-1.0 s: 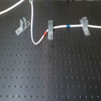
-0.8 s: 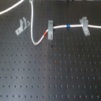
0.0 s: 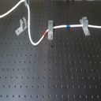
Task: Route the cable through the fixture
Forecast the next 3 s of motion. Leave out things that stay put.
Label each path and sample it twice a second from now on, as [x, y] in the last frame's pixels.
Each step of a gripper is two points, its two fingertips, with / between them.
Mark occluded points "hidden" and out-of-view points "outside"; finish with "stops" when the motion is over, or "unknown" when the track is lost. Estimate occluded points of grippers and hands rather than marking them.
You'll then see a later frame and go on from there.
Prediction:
white cable with colored bands: [38, 43] [40, 41] [41, 36] [41, 35] [42, 35] [42, 36] [43, 36]
robot gripper: [26, 6]/[28, 5] [21, 14]/[23, 12] [16, 15]/[18, 13] [17, 15]/[19, 14] [18, 16]/[20, 15] [19, 18]/[21, 16] [20, 21]/[23, 19]

